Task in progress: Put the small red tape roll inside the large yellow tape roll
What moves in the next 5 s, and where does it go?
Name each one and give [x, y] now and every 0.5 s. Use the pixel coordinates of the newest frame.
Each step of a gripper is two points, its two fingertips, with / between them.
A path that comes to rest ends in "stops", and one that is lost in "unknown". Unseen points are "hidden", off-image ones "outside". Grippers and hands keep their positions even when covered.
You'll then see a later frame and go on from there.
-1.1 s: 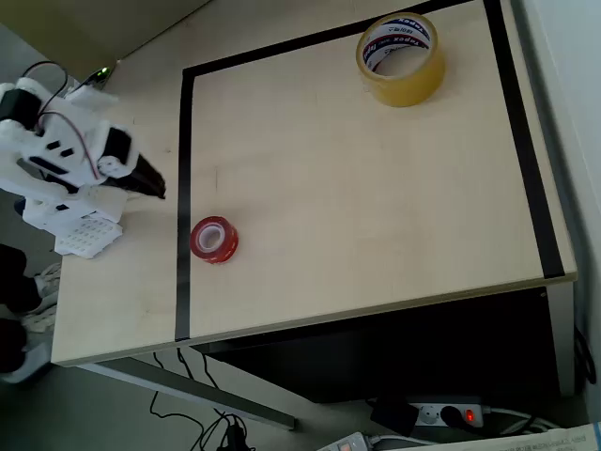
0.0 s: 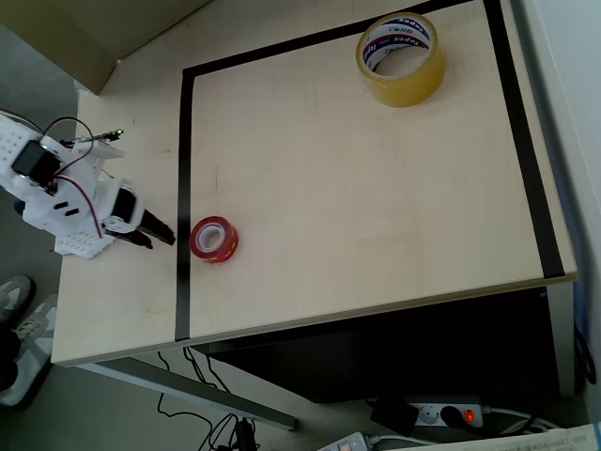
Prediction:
small red tape roll: [214, 240] [217, 239] [217, 239] [214, 239] [215, 212] [240, 90] [294, 28] [340, 14] [353, 5] [375, 36] [404, 70]
gripper: [155, 246]/[173, 244] [173, 246]/[196, 241] [170, 240]/[193, 233] [190, 253]/[215, 247] [204, 235]/[210, 233] [238, 90]/[240, 82] [307, 44]/[309, 35] [358, 49]/[362, 41] [360, 21]/[362, 12] [372, 60]/[376, 50] [355, 59]/[364, 39]

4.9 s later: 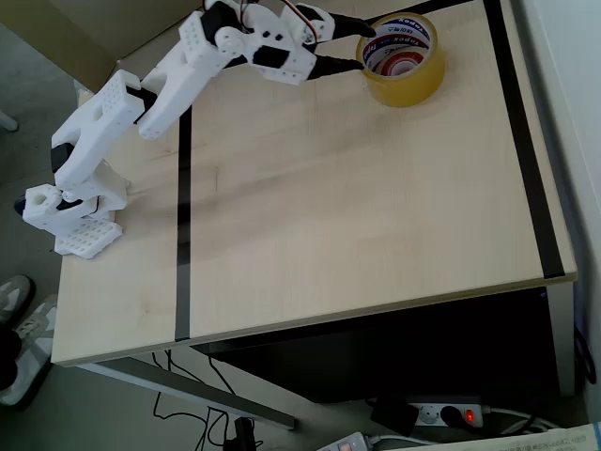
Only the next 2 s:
gripper: [366, 61]/[377, 37] [285, 73]/[285, 73] [188, 125]/[188, 125] [172, 146]/[172, 146] [190, 154]/[190, 154]

